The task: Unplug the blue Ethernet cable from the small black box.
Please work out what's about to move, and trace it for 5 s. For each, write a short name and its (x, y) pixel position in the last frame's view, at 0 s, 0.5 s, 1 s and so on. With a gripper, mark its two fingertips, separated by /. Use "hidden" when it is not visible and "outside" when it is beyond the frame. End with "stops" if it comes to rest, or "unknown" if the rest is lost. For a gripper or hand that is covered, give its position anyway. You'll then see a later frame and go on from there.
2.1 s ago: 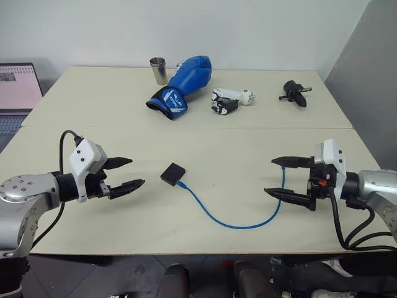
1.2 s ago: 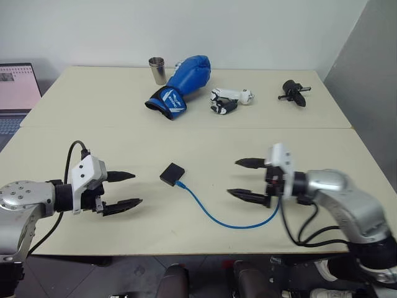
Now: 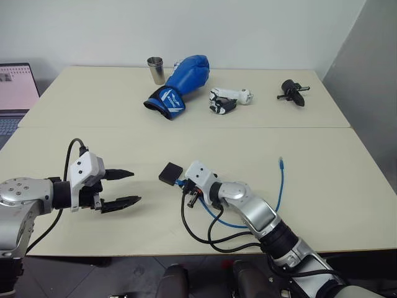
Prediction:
small black box: (171, 174) (175, 168) (176, 162) (175, 156) (177, 155) (180, 158) (182, 158) stops
blue Ethernet cable: (240, 204) (252, 193) (262, 183) stops
left gripper: (135, 174)/(141, 198) (158, 166)/(163, 180) (180, 159)/(182, 165) (180, 160)/(182, 165) (182, 160)/(184, 164) (185, 163)/(187, 167) stops
right gripper: (184, 181)/(181, 186) (190, 172)/(190, 177) (193, 162)/(196, 168) (192, 158)/(194, 164) (193, 157)/(195, 165) (191, 163)/(193, 180) (199, 157)/(196, 171) (199, 158)/(194, 168) stops

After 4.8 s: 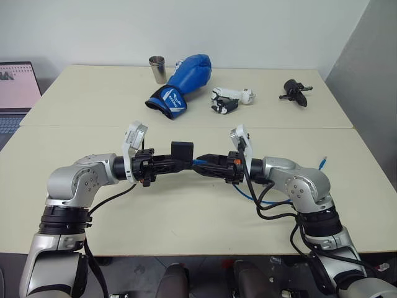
left gripper: (188, 161)/(189, 165) (188, 161)/(189, 165) (189, 161)/(190, 165) (188, 162)/(189, 166) (193, 168)/(193, 173) (187, 164)/(188, 168) (187, 168)/(188, 172) (190, 168)/(190, 173) stops
right gripper: (196, 158)/(192, 167) (197, 158)/(192, 166) (197, 159)/(194, 165) (198, 161)/(195, 166) (203, 168)/(201, 171) (212, 167)/(209, 174) (211, 162)/(207, 171) (200, 165)/(195, 175) stops

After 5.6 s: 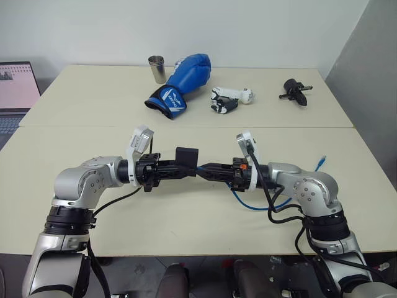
blue Ethernet cable: (262, 186) (263, 189) (264, 189) (264, 188) (263, 187) (264, 187) (265, 188) (265, 188) (264, 188) (264, 188) (272, 185)
right gripper: (199, 166)/(196, 171) (204, 173)/(201, 178) (207, 172)/(204, 177) (214, 168)/(212, 173) (215, 161)/(210, 168) (209, 163)/(205, 169) (206, 165)/(201, 172) (206, 166)/(201, 173) (204, 168)/(202, 171) (204, 168)/(202, 171) (222, 157)/(221, 160)

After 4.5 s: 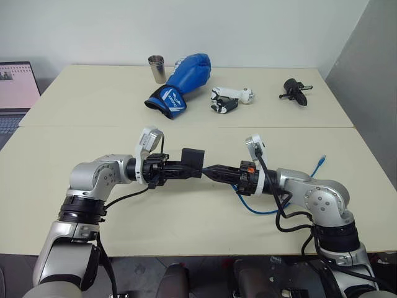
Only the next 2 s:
small black box: (192, 163) (184, 158) (170, 153) (150, 151) (130, 149)
blue Ethernet cable: (264, 188) (272, 185) (285, 177) (293, 174) (301, 172)
left gripper: (197, 169)/(197, 174) (189, 164)/(190, 168) (175, 154)/(177, 157) (153, 145)/(157, 148) (131, 136)/(136, 138)
right gripper: (204, 168)/(202, 171) (222, 157)/(221, 160) (235, 142)/(231, 149) (223, 146)/(216, 161) (212, 150)/(200, 173)

